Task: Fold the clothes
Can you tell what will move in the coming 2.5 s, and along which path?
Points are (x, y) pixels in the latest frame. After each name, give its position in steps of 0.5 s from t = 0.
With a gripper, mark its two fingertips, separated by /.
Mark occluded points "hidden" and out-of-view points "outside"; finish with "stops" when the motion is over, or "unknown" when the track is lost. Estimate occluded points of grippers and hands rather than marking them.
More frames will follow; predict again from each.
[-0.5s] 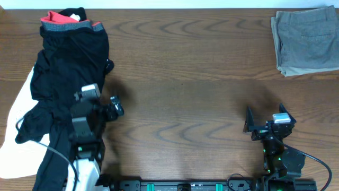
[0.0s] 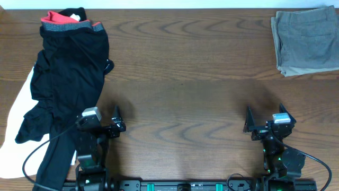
robot's left gripper: (92, 112)/(117, 107) (87, 111)/(113, 106) stops

